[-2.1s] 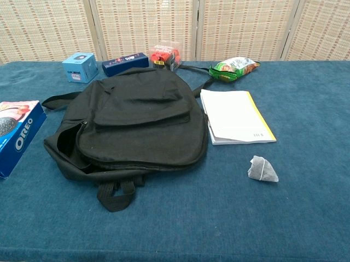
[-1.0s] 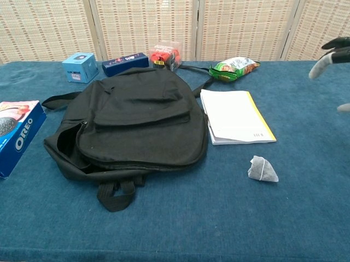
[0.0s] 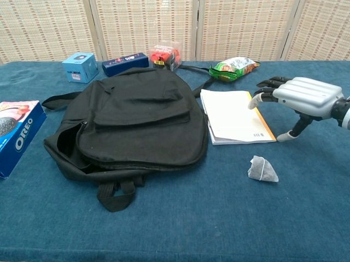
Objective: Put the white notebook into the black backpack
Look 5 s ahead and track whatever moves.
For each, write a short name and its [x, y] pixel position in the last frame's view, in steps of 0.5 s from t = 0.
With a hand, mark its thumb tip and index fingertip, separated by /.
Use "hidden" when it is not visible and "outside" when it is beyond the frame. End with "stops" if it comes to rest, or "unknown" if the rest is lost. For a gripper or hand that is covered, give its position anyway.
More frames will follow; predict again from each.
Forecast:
white notebook with yellow spine: [235, 117] [234, 117] [234, 116] [227, 112] [218, 104] [214, 101] [213, 99] [219, 92] [239, 77] [282, 35] [310, 15]
left robot hand: outside outside outside outside outside outside outside outside outside [23, 96]/[57, 58] [56, 117]/[89, 82]
right robot hand: [278, 139]/[250, 108] [276, 139]/[247, 111] [274, 141]/[246, 116] [263, 139]/[235, 114] [244, 122]/[224, 109] [234, 117]/[218, 103] [230, 120]/[220, 107] [238, 99]/[236, 92] [260, 65]/[259, 55] outside outside

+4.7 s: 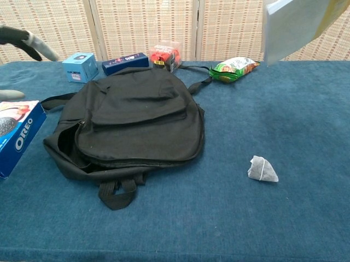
white notebook with yellow spine: [304, 15] [314, 14] [320, 19] [324, 22] [323, 20] [302, 17] [246, 19] [183, 55] [144, 82] [138, 109] [142, 136]
black backpack: [129, 126] [129, 126] [129, 126] [129, 125] [129, 125] [128, 124] [127, 118] [127, 113] [127, 110] stops
left robot hand: [23, 96]/[57, 58] [77, 131]/[111, 98] [93, 156]/[129, 121] [104, 157]/[129, 131] [111, 142]/[118, 127] [106, 114]/[105, 102] [100, 86]/[96, 74] [96, 72]/[91, 61] [93, 67]/[88, 56] [90, 67]/[84, 55] [86, 64]/[80, 53]
right robot hand: outside outside outside outside outside outside outside [195, 35]/[192, 22] [171, 51]/[168, 40] [161, 88]/[158, 81] [170, 121]/[168, 115]

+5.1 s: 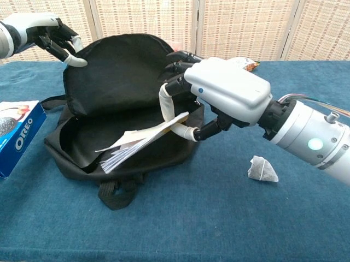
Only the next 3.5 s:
white notebook with yellow spine: [142, 140] [138, 128] [131, 125] [132, 123] [131, 125] [134, 126] [135, 126] hidden
black backpack: [126, 110] [125, 109] [124, 108] [124, 107] [124, 109] [124, 110] [127, 121] [128, 125]
left robot hand: [86, 63]/[80, 52] [82, 60]/[76, 49] [81, 56]/[75, 45] [79, 55]/[73, 45] [79, 60]/[73, 49] [76, 69]/[72, 58] [69, 83]/[77, 70] [32, 78]/[44, 59]
right robot hand: [171, 126]/[170, 120] [165, 122]/[162, 117] [156, 125]/[154, 120] [157, 125]/[154, 119] [159, 132]/[151, 118] [178, 133]/[140, 86] [244, 135]/[192, 75] [309, 114]/[260, 44]

